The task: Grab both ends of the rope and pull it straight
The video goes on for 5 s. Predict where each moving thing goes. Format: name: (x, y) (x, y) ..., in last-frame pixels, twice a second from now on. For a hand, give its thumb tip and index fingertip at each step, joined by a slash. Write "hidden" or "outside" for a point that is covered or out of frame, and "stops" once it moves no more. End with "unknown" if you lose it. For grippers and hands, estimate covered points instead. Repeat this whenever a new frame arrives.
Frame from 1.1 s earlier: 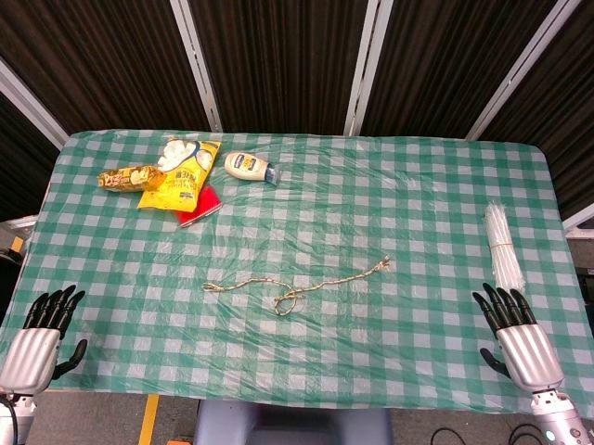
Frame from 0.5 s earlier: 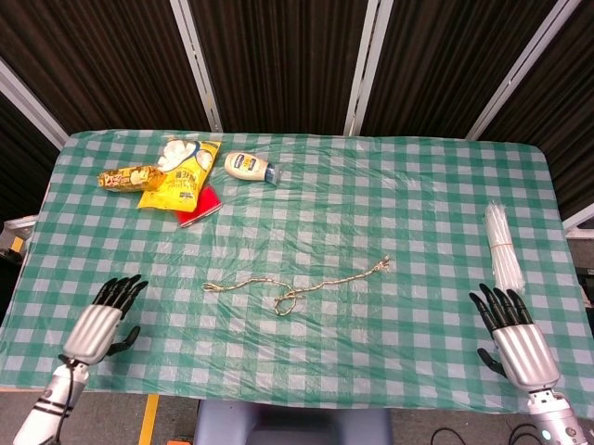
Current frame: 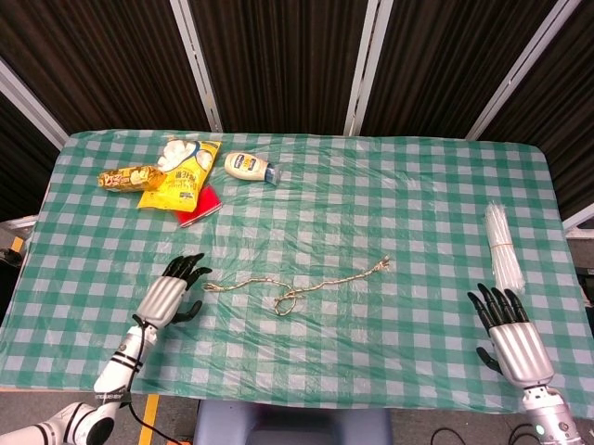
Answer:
left robot hand: (200, 302)/(211, 270) (220, 292)/(226, 280) (221, 294)/(225, 286) (219, 293)/(220, 289) (214, 294)/(215, 290) (205, 295)/(206, 292) (202, 295)/(203, 291) (201, 294)/(202, 290) (200, 294)/(201, 290) (182, 286)/(183, 283) (148, 280)/(149, 276)
right robot hand: (478, 348)/(468, 293) (479, 348)/(469, 292) (481, 347)/(471, 292) (478, 347)/(468, 292) (459, 338)/(443, 286) (409, 297)/(394, 264) (385, 278)/(376, 261) (378, 273)/(373, 265) (378, 273)/(374, 268) (395, 269)/(392, 265) (446, 266)/(444, 261)

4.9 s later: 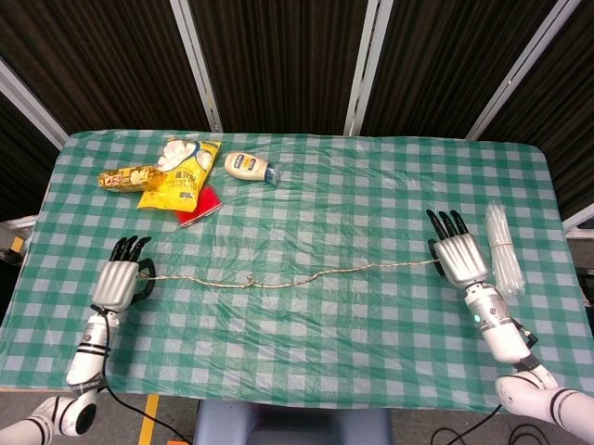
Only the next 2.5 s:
left robot hand: (152, 280)/(153, 276) (132, 279)/(133, 275) (132, 279)/(133, 275) (135, 284)/(136, 279) (137, 283)/(136, 248) (117, 313)/(115, 266)
right robot hand: (439, 263)/(437, 259) (474, 275)/(471, 271) (471, 282)/(470, 278) (463, 287)/(461, 283) (463, 287)/(452, 253) (474, 310)/(466, 261)

